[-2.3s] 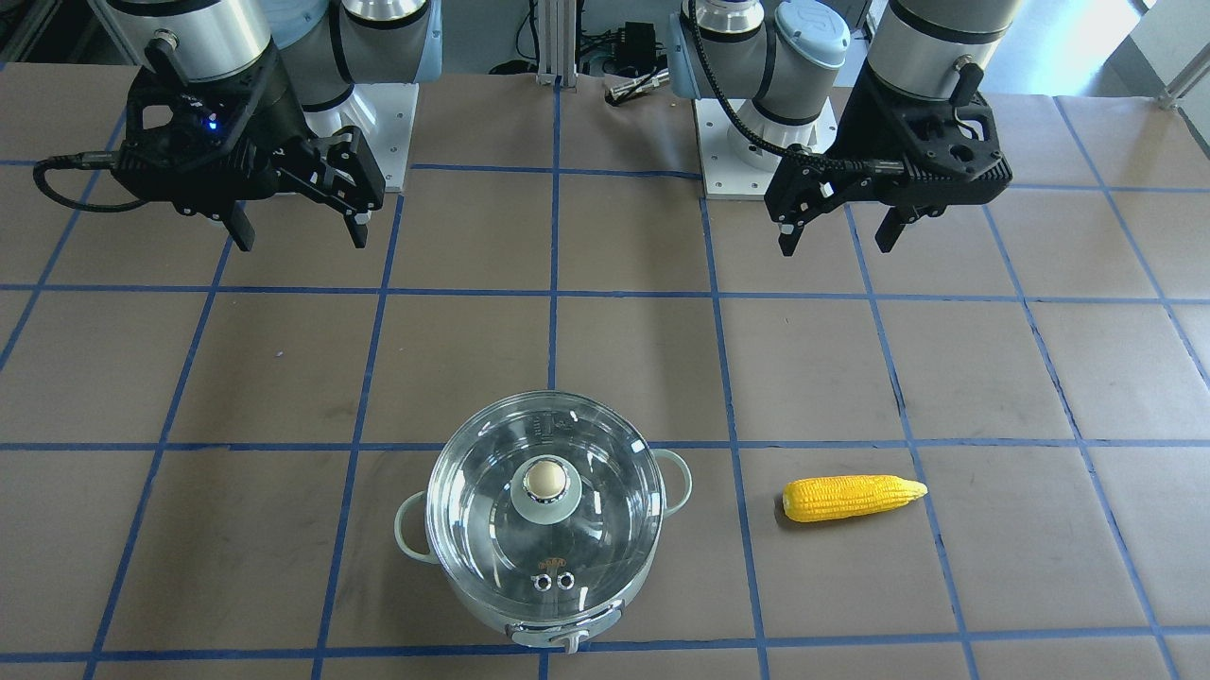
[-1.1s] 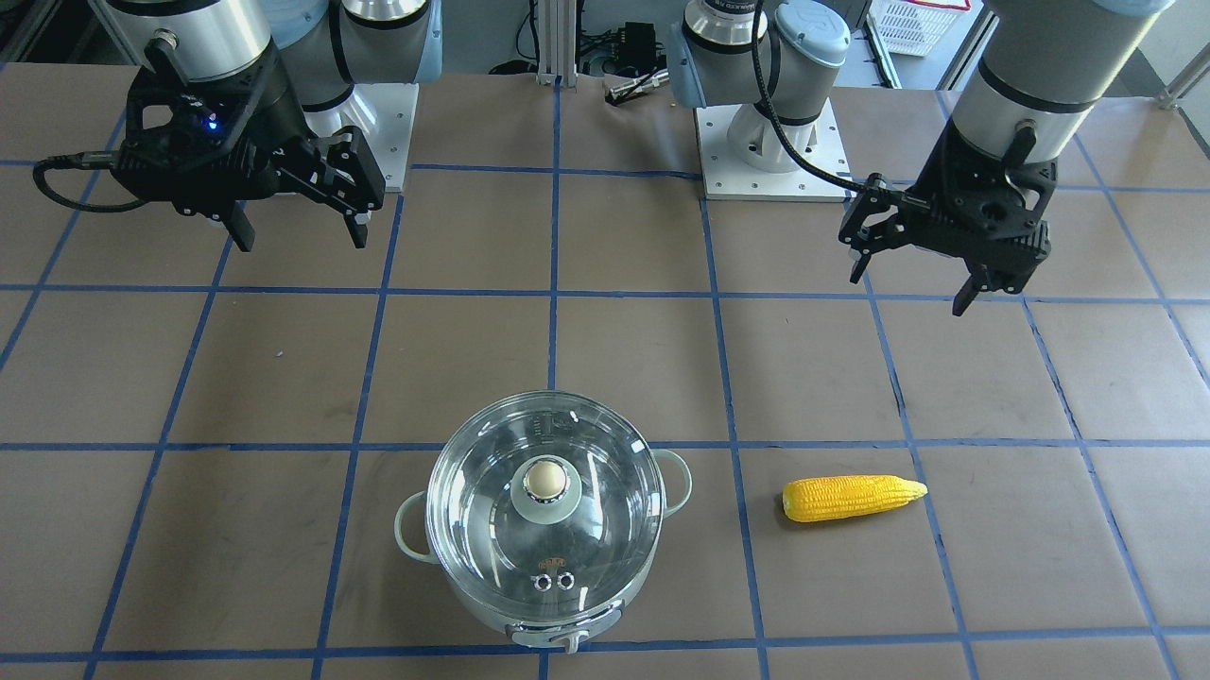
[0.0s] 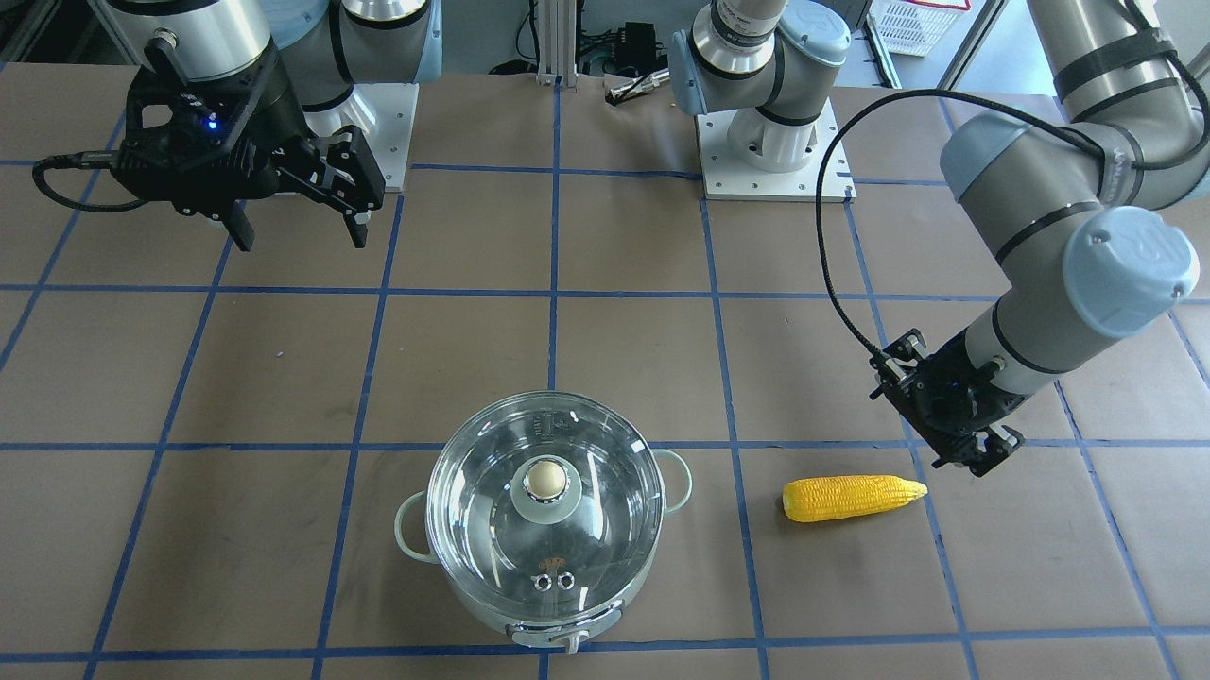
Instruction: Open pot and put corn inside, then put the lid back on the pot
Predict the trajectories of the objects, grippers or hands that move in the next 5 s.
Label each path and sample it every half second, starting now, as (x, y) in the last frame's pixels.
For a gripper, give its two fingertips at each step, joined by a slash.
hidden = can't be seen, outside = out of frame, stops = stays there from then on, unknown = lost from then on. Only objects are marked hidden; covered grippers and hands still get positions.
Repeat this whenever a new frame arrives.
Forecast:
glass pot lid: (546, 499) (546, 499) (546, 499) (546, 499) (546, 499) (546, 499) (546, 499) (546, 499) (536, 489) (469, 424) (411, 366)
yellow corn cob: (853, 497) (853, 497) (853, 497) (853, 497) (853, 497) (853, 497) (856, 487) (859, 476) (854, 466) (798, 462) (722, 466)
robot's left gripper: (940, 455)/(881, 395) (909, 483)/(862, 421) (900, 512)/(861, 447) (889, 520)/(859, 453) (883, 534)/(855, 466) (867, 535)/(842, 471) (852, 520)/(840, 488) (881, 502)/(866, 470) (858, 482)/(846, 456) (806, 476)/(793, 450) (732, 489)/(719, 464)
robot's right gripper: (361, 248)/(257, 249) (362, 248)/(257, 250) (362, 249)/(258, 251) (351, 275)/(242, 279) (447, 399)/(341, 410) (570, 476)/(479, 481) (573, 498)/(498, 501) (567, 504)/(517, 506) (572, 501)/(523, 504) (526, 428)/(471, 432) (380, 310)/(322, 312)

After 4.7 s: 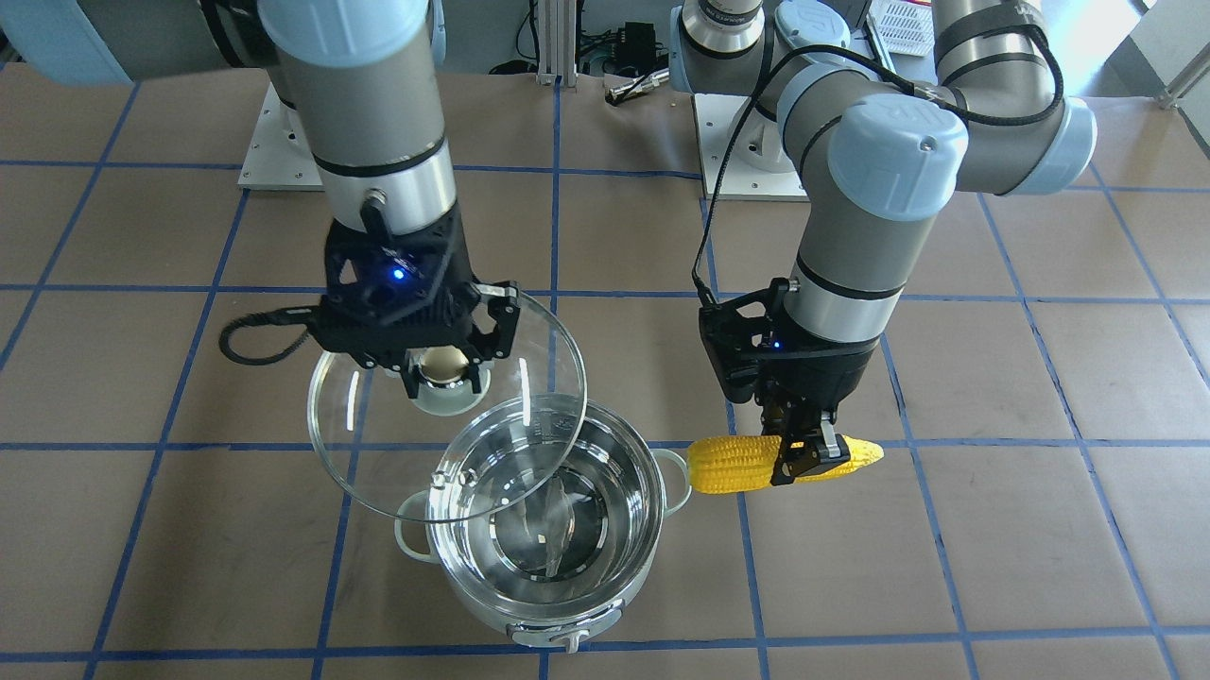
glass pot lid: (448, 404) (394, 348) (340, 291) (327, 280) (325, 280) (323, 280) (323, 280) (343, 307) (394, 379) (507, 450) (547, 480)
yellow corn cob: (781, 461) (695, 469) (609, 476) (560, 496) (550, 503) (548, 508) (548, 527) (548, 538) stops
robot's left gripper: (782, 481)/(769, 455) (697, 494)/(685, 469) (600, 497)/(591, 473) (553, 520)/(547, 495) (548, 529)/(542, 504) (551, 535)/(539, 495) (564, 533)/(536, 466) (678, 490)/(626, 422) (852, 471)/(763, 411) (876, 405)/(780, 379) (914, 340)/(820, 343)
robot's right gripper: (475, 390)/(418, 393) (365, 287)/(306, 289) (357, 269)/(299, 272) (356, 266)/(298, 269) (355, 266)/(296, 269) (351, 267)/(292, 270) (350, 267)/(292, 270) (347, 284)/(288, 288) (407, 358)/(349, 363) (548, 450)/(497, 452) (578, 482)/(530, 482)

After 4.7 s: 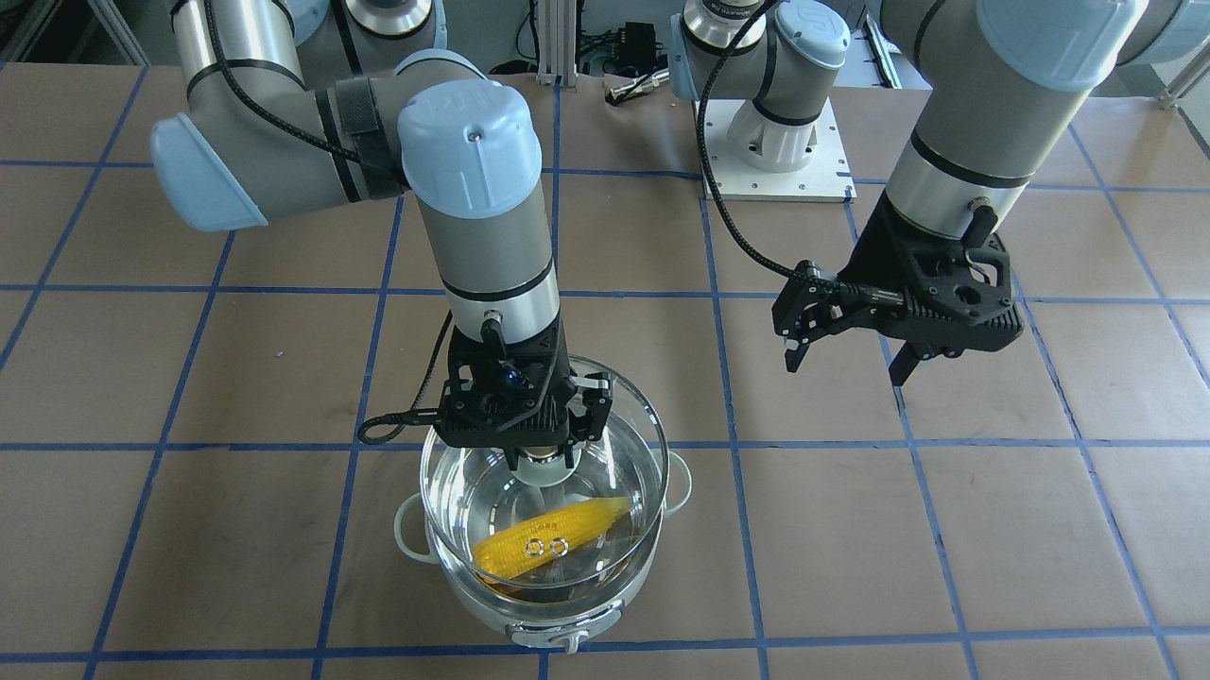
glass pot lid: (544, 472) (548, 484) (549, 491) stops
robot's left gripper: (889, 381)/(793, 368) (911, 332)/(818, 336) (900, 321)/(809, 324) (896, 313)/(805, 316) (899, 306)/(810, 310) (902, 305)/(813, 309) (899, 304)/(810, 307) (871, 290)/(784, 292) stops
robot's right gripper: (567, 464)/(517, 465) (579, 485)/(531, 486) (576, 491)/(529, 493) (571, 496)/(523, 497) (567, 498)/(519, 499) (568, 502)/(521, 503) (569, 506)/(522, 507) (568, 505)/(522, 506) (568, 502)/(522, 502) (572, 499)/(518, 500) (532, 433)/(437, 434)

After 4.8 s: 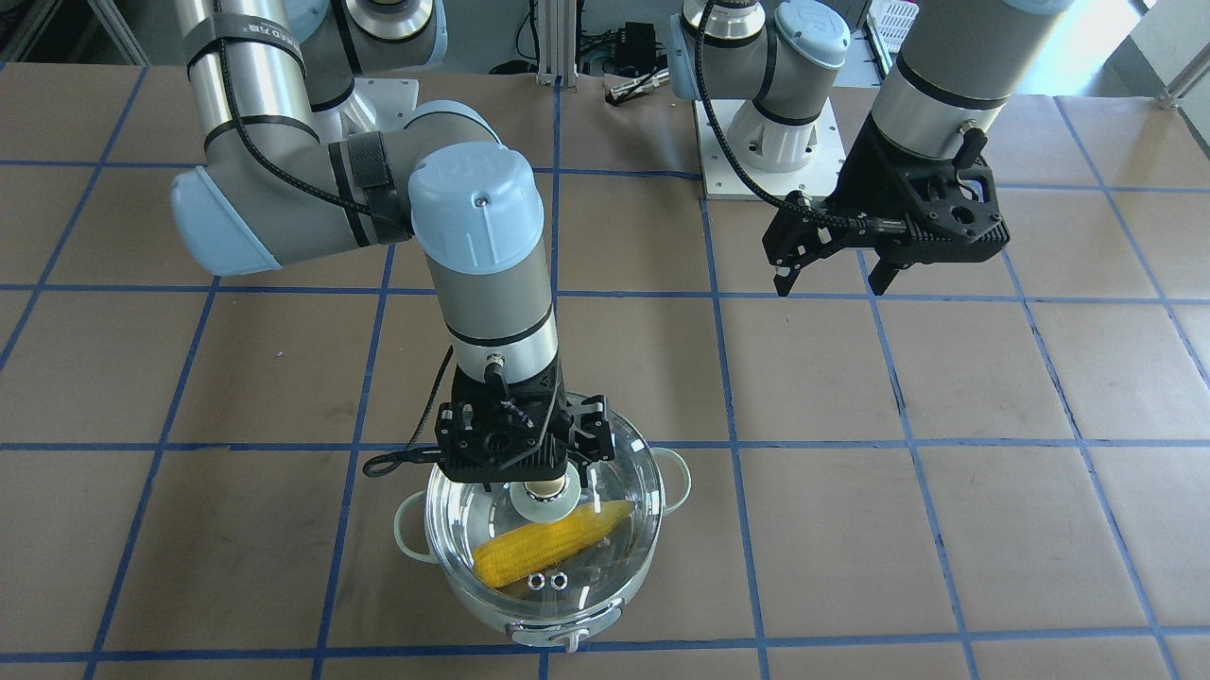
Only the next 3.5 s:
robot's right gripper: (579, 486)/(497, 488) (421, 330)/(318, 330) (367, 236)/(265, 236) stops

